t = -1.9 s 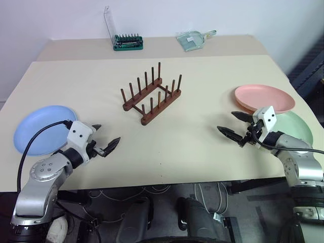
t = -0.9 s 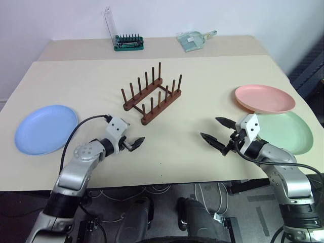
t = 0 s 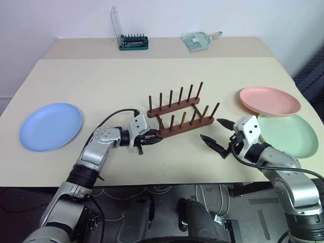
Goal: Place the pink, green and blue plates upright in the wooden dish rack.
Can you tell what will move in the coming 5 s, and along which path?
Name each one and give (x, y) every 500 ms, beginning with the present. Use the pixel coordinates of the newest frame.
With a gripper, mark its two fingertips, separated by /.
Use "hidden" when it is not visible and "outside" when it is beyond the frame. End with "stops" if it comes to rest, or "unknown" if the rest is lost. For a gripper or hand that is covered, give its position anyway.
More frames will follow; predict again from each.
wooden dish rack: (182, 113) (178, 112) (178, 112) (177, 104) stops
pink plate: (269, 101) (264, 99) (264, 99) (264, 99) (264, 99) (265, 97) (262, 77) (223, 43) (206, 59) (206, 83) (205, 83)
green plate: (287, 135) (281, 132) (281, 132) (281, 132) (281, 132) (282, 132) (282, 131) stops
left gripper: (158, 131)/(164, 139) (145, 128)/(149, 137) (161, 139)/(162, 141) (153, 121)/(154, 123) (164, 138)/(164, 140) (169, 138)/(169, 140) (168, 137)/(168, 139) (164, 133)/(164, 135) stops
right gripper: (216, 119)/(199, 134) (220, 128)/(207, 140) (205, 127)/(203, 128) (200, 118)/(198, 119) (254, 88)/(233, 108) (250, 98)/(237, 108) (242, 87)/(238, 92) (219, 36)/(216, 38) (208, 39)/(206, 41) (212, 50)/(211, 53) (277, 58)/(255, 63)

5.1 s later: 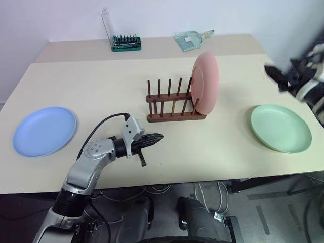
green plate: (281, 129) (285, 129) (300, 70) (198, 18) (183, 61) (182, 79) (181, 84) stops
blue plate: (46, 131) (46, 131) (46, 131) (46, 131) (46, 131) (46, 131) (46, 131) (46, 131) (46, 131) (52, 125) (83, 86)
left gripper: (163, 135)/(164, 137) (169, 135)/(169, 137) (167, 136)/(168, 137) (169, 134)/(169, 135) (168, 135)/(169, 137) (167, 135)/(168, 136) (167, 135)/(168, 136) (133, 134)/(132, 138) (51, 137)/(46, 146) (26, 135)/(22, 141) (50, 89)/(47, 93)
right gripper: (290, 60)/(264, 65) (261, 125)/(248, 136) (276, 74)/(272, 77) (200, 4)/(198, 7) (186, 43)/(184, 45) (184, 53)/(182, 55) (187, 41)/(179, 42) (186, 40)/(171, 50) (164, 61)/(153, 85) (155, 69)/(148, 99) (152, 66)/(145, 96)

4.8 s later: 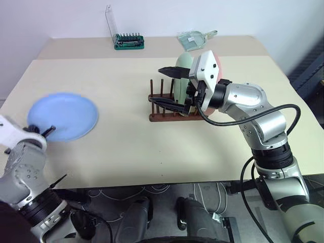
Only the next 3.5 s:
pink plate: (207, 83) (205, 83) (203, 83) (202, 83) (201, 83) stops
green plate: (184, 84) (181, 84) (179, 84) (178, 84) (177, 84) stops
blue plate: (63, 117) (113, 40) (116, 35) (118, 30) (120, 16) (132, 44) (143, 64) (149, 79)
left gripper: (33, 125)/(32, 129) (75, 35)/(71, 38) (51, 31)/(46, 28) (27, 26)/(20, 18) (22, 51)/(12, 36) (78, 100)/(91, 104) (102, 118)/(123, 129) (103, 116)/(124, 128)
right gripper: (157, 70)/(149, 99) (144, 60)/(139, 93) (136, 62)/(133, 85) (127, 65)/(126, 78) (120, 53)/(115, 57) (128, 50)/(126, 53) (138, 55)/(137, 57) (143, 58)/(138, 59)

